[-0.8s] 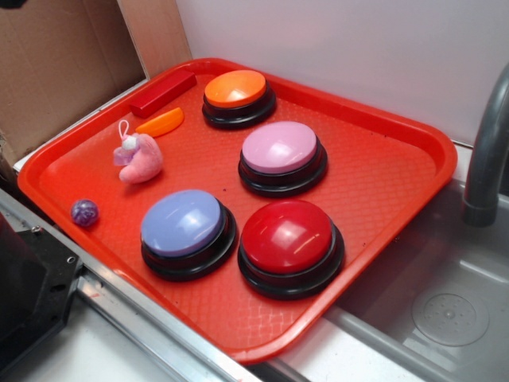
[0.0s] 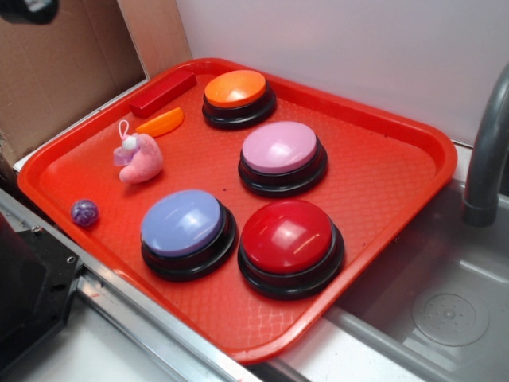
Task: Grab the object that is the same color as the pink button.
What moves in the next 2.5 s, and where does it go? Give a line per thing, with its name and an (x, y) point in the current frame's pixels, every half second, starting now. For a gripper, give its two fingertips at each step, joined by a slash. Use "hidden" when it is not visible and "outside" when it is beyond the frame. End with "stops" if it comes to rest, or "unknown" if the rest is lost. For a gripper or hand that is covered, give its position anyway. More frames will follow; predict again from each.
pink plush toy: (140, 158) (140, 158) (140, 158) (140, 158) (142, 160) (132, 145)
robot's right gripper: outside/(40, 20) (26, 67)/(96, 48) (89, 129)/(149, 103) (117, 153)/(168, 127) (126, 171)/(171, 149) (125, 158)/(156, 146)

